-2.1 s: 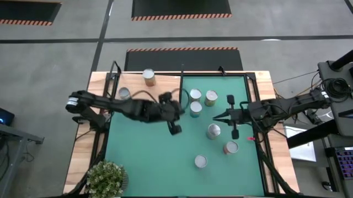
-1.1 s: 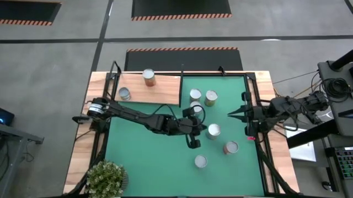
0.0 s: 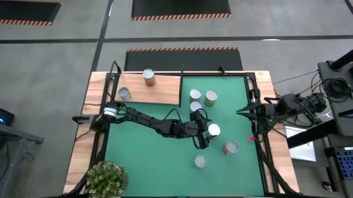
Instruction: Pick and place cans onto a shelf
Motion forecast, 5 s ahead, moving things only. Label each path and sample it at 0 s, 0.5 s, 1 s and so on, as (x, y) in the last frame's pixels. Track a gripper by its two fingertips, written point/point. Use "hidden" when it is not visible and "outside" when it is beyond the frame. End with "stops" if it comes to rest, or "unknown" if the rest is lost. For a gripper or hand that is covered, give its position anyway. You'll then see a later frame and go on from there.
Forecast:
silver-topped can with pale label: (213, 131) (213, 131) (213, 131) (213, 131) (213, 131) (211, 133) (188, 120) (159, 104) (155, 97) stops
robot's left gripper: (212, 121)/(216, 135) (214, 123)/(218, 136) (215, 122)/(218, 135) (214, 124)/(217, 137) (214, 124)/(216, 135) (213, 126)/(215, 139) (194, 120)/(195, 133) (157, 96)/(165, 105) (150, 90)/(159, 96) stops

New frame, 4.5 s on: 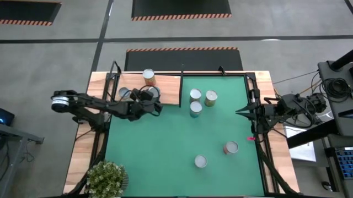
silver-topped can with pale label: (154, 95) (154, 95) (154, 95) hidden hidden hidden hidden hidden hidden hidden (151, 107)
robot's left gripper: (150, 90)/(160, 95) (150, 88)/(159, 94) (150, 88)/(160, 93) (150, 88)/(160, 94) (153, 86)/(164, 93) (157, 85)/(166, 92) (160, 93)/(160, 93) (160, 94)/(160, 94) (156, 96)/(156, 96) (151, 96)/(151, 96) (156, 94)/(156, 94)

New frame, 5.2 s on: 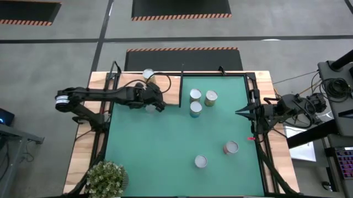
silver-topped can with pale label: (151, 107) (152, 120) (152, 126) (152, 126) (149, 127) (156, 118) (158, 120) (151, 129) (147, 133) (149, 133) (153, 132)
robot's left gripper: (157, 95)/(157, 95) (160, 114)/(160, 114) (150, 122)/(154, 124) (146, 122)/(156, 127) (145, 122)/(153, 128) (150, 114)/(156, 122) (159, 111)/(164, 119) (144, 128)/(150, 135) (144, 128)/(150, 135) (144, 129)/(151, 136) (150, 120)/(156, 131)

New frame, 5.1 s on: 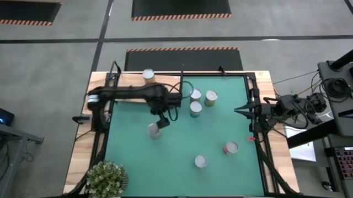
silver-topped can with pale label: (154, 131) hidden hidden (154, 132) (155, 129) (157, 120) hidden hidden hidden hidden hidden
robot's left gripper: (157, 110)/(162, 123) (156, 119)/(162, 134) (150, 122)/(156, 135) (150, 122)/(157, 136) (151, 125)/(156, 135) (154, 118)/(160, 127) (146, 91)/(155, 95) (141, 86)/(151, 91) (142, 84)/(151, 89) stops

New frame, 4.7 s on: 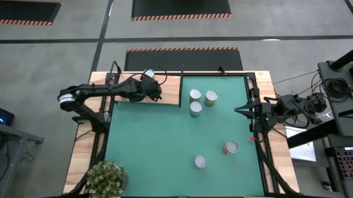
robot's left gripper: (141, 84)/(152, 89) (141, 83)/(152, 89) (148, 81)/(158, 90) (145, 87)/(147, 88) (146, 87)/(146, 87) (148, 87)/(148, 87) (148, 86)/(148, 86) (148, 84)/(148, 84) (149, 83)/(149, 83) stops

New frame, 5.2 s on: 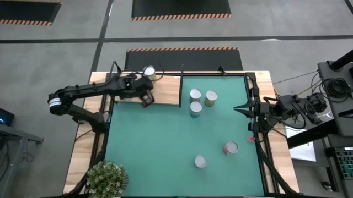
robot's left gripper: (144, 90)/(144, 90) (140, 87)/(140, 87) (140, 85)/(140, 85) (143, 86)/(143, 86) (144, 87)/(144, 87) (165, 114)/(165, 114) (154, 111)/(154, 111) (152, 109)/(152, 109) stops
robot's right gripper: (230, 111)/(230, 111) (230, 111)/(230, 111) (230, 111)/(230, 111) (230, 111)/(230, 111) (230, 111)/(230, 111) (229, 112)/(229, 111) (207, 120)/(207, 120) (191, 117)/(191, 116) (182, 104)/(182, 104) (178, 102)/(178, 102) (191, 94)/(191, 94)

